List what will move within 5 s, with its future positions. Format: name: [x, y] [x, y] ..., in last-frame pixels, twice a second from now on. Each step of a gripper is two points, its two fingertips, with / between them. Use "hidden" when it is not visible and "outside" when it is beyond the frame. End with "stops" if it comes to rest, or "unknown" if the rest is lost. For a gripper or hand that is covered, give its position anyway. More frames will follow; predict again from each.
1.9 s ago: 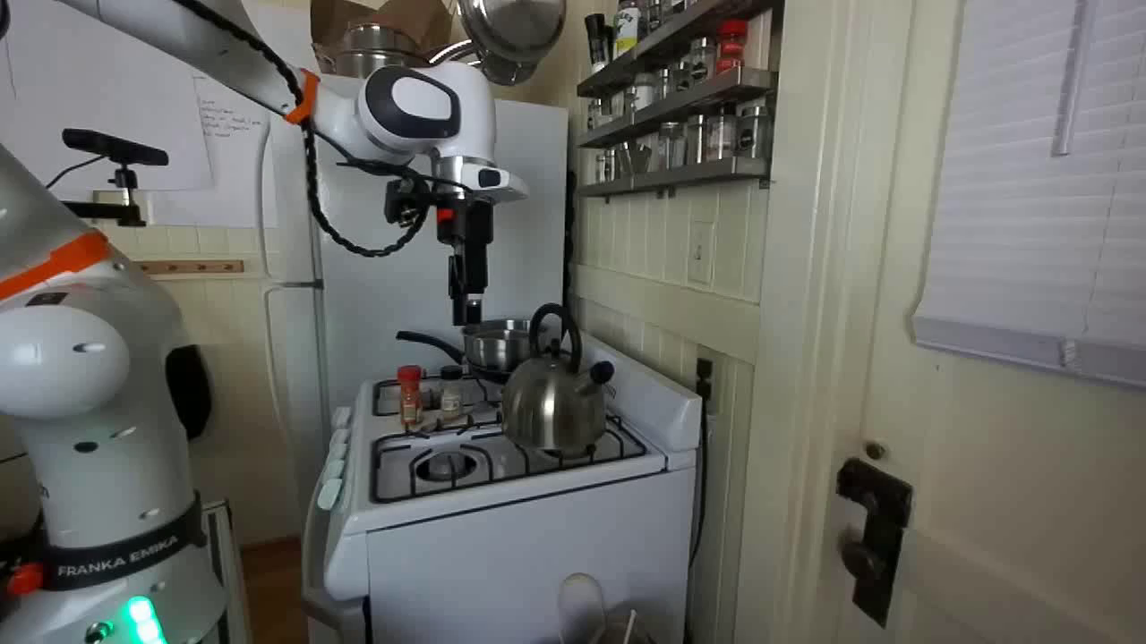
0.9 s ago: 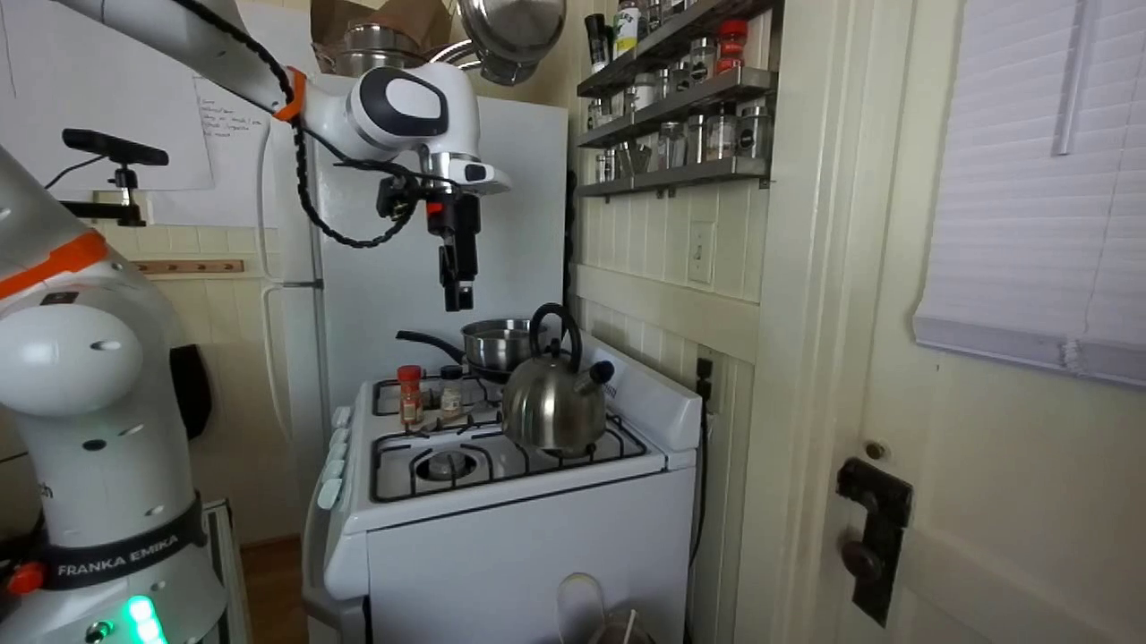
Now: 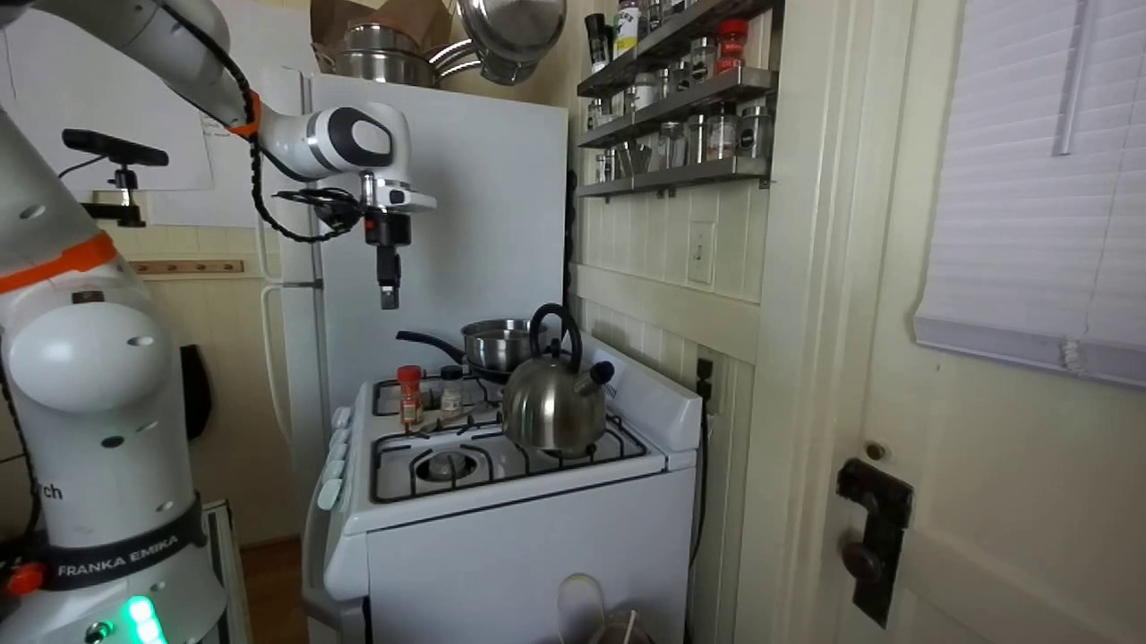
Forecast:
gripper: [392, 309]/[394, 309] [394, 314]/[396, 314] [384, 321]/[392, 318] [381, 354]/[385, 346] [384, 350]/[388, 343] [379, 363]/[386, 356] [379, 385]/[387, 377] [384, 385]/[392, 378] [401, 381]/[407, 375] stops

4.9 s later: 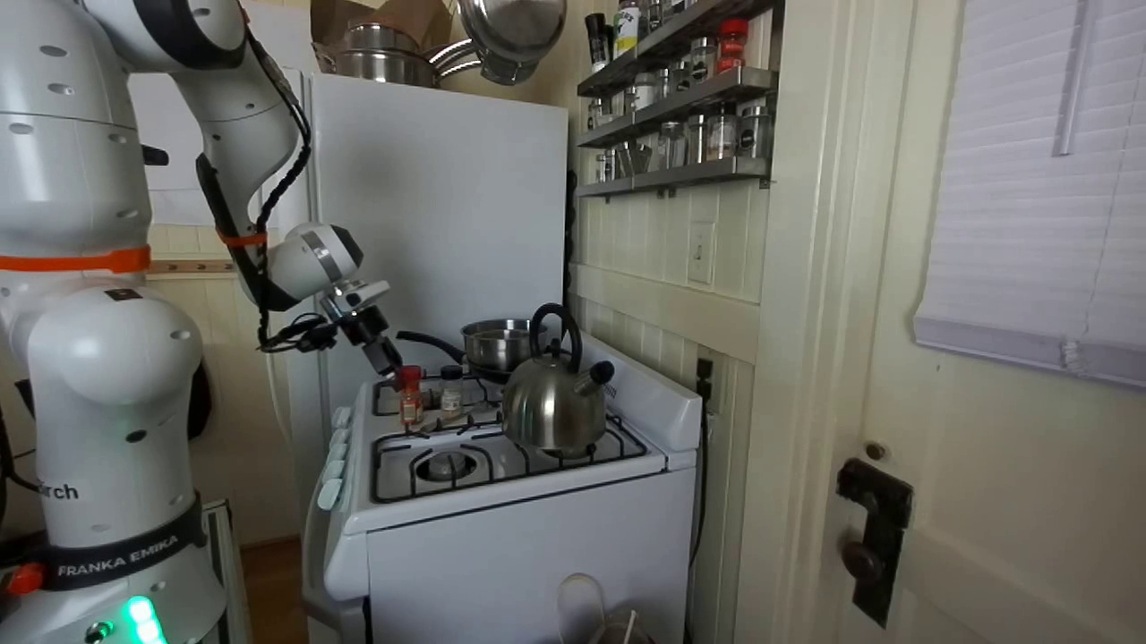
red-capped spice bottle with orange label: [410, 397] [410, 397] [410, 397] [410, 397] [410, 396] [409, 391] [409, 386] [390, 362] [380, 309] [391, 254] [414, 230]
gripper: [404, 388]/[408, 381] [408, 390]/[412, 383] [408, 394]/[412, 388] [408, 395]/[411, 389] [408, 390]/[413, 386] [410, 389]/[413, 386] [408, 386]/[412, 382] [388, 358]/[394, 355] [375, 301]/[383, 306] [388, 231]/[400, 241] [392, 226]/[404, 236]

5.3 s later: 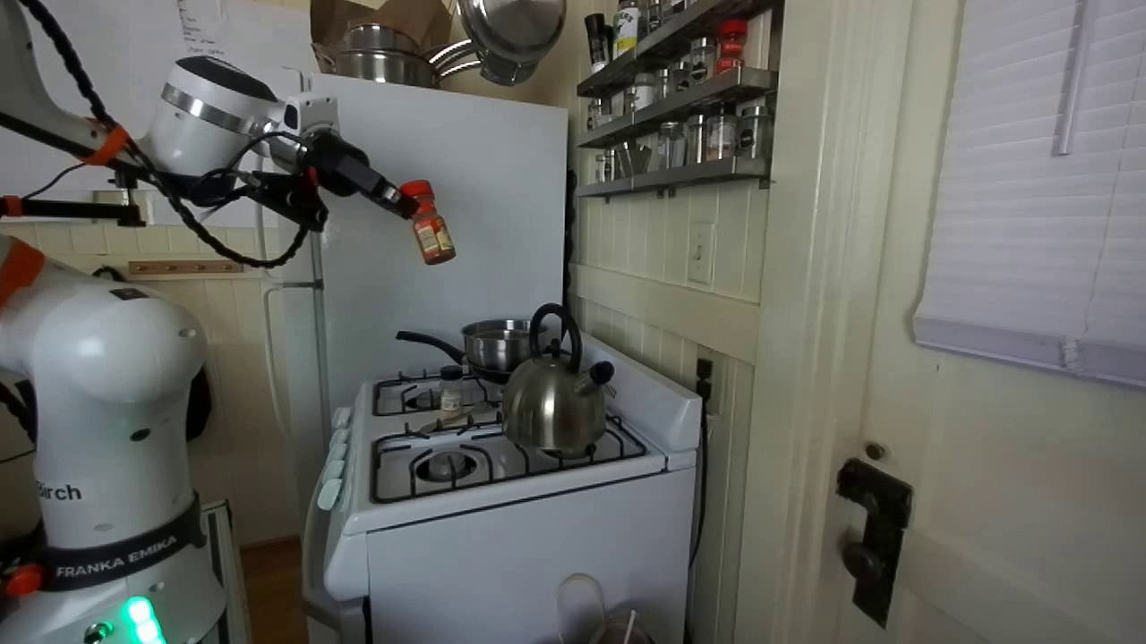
red-capped spice bottle with orange label: [428, 222] [496, 152] [536, 59] [548, 52] [632, 5] [656, 4] [679, 4] [692, 9] [701, 20] [689, 32] [686, 41]
gripper: [419, 208]/[431, 220] [489, 139]/[494, 152] [530, 40]/[531, 58] [541, 34]/[540, 52] outside outside outside outside/[679, 1] outside/[687, 15] [702, 6]/[689, 22] [703, 18]/[689, 34]

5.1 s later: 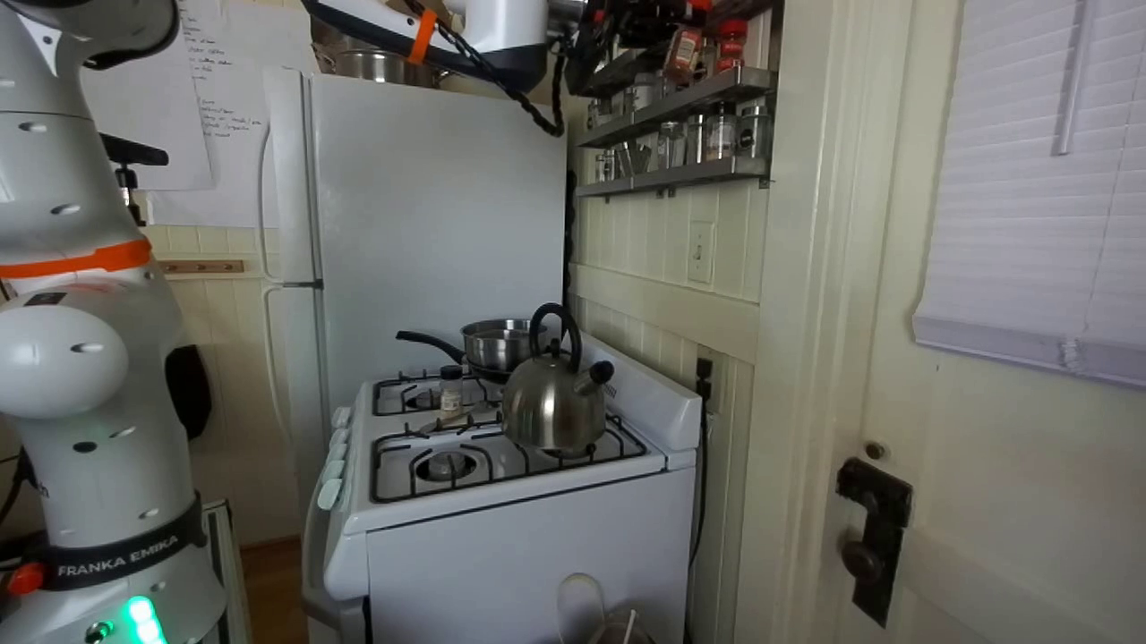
red-capped spice bottle with orange label: [686, 43] [705, 39] [713, 39] [719, 41] [725, 41] [728, 39] [729, 38] [728, 40] [727, 42] [724, 44] [720, 49]
gripper: [704, 19]/[690, 35] [714, 11]/[701, 28] [725, 20]/[711, 34] [731, 17]/[716, 31] [743, 19]/[727, 32] [752, 19]/[736, 32] [758, 20]/[741, 34] [766, 23]/[750, 37] [775, 17]/[758, 31] [771, 21]/[755, 35] [762, 28]/[746, 42]

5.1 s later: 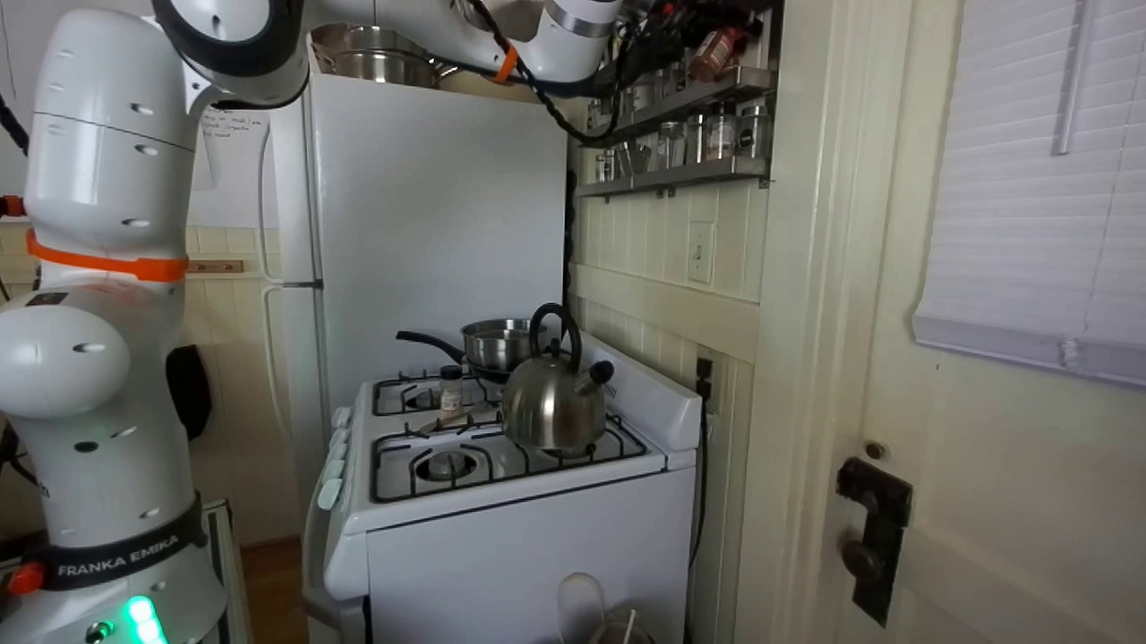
red-capped spice bottle with orange label: [720, 50] [716, 54] [711, 58] [704, 62] [691, 63] [678, 64] [647, 64] [609, 64] [578, 72] [559, 81] [559, 95]
gripper: [762, 29]/[746, 43] [760, 38]/[745, 52] [756, 42]/[740, 56] [746, 43]/[731, 57] [731, 45]/[717, 56] [720, 52]/[707, 60] [698, 56]/[686, 61] [650, 57]/[639, 62] [595, 62]/[582, 67] [584, 68]/[573, 77] [583, 77]/[572, 85]

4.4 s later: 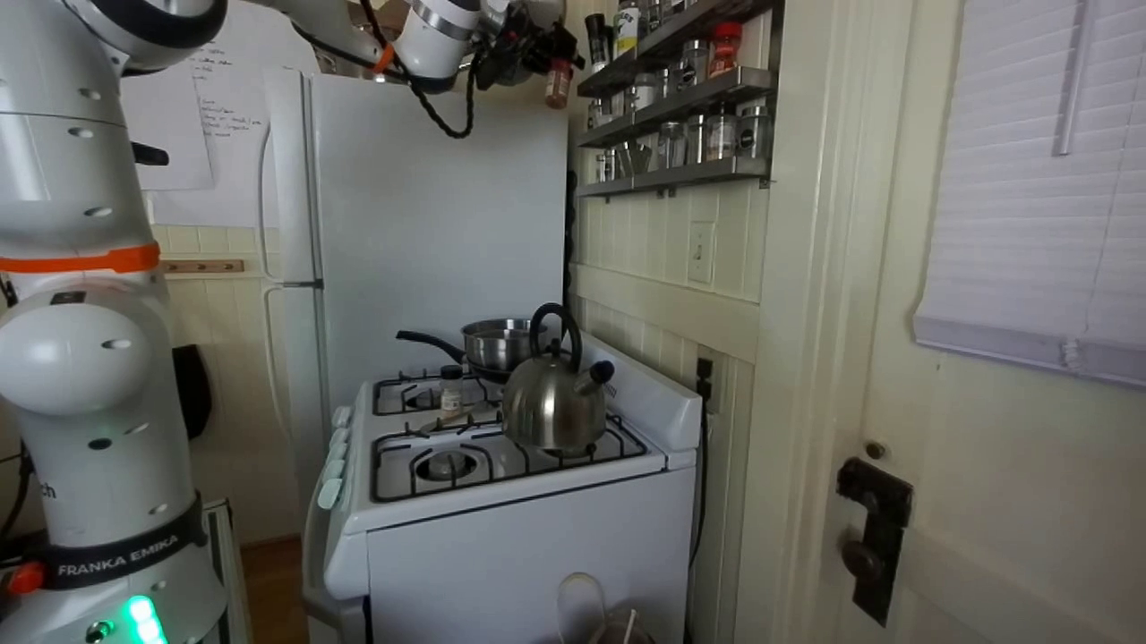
red-capped spice bottle with orange label: [559, 79] [559, 92] [559, 106] [537, 164] [507, 214] [498, 224] [486, 231] [453, 263] [430, 307] [431, 323] [425, 342]
gripper: [584, 64]/[573, 74] [583, 77]/[572, 86] [584, 86]/[574, 94] [562, 153]/[553, 156] [528, 203]/[517, 205] [518, 216]/[506, 217] [515, 218]/[503, 218] [477, 249]/[468, 248] [455, 294]/[452, 291] [459, 311]/[458, 308] [450, 325]/[449, 323]

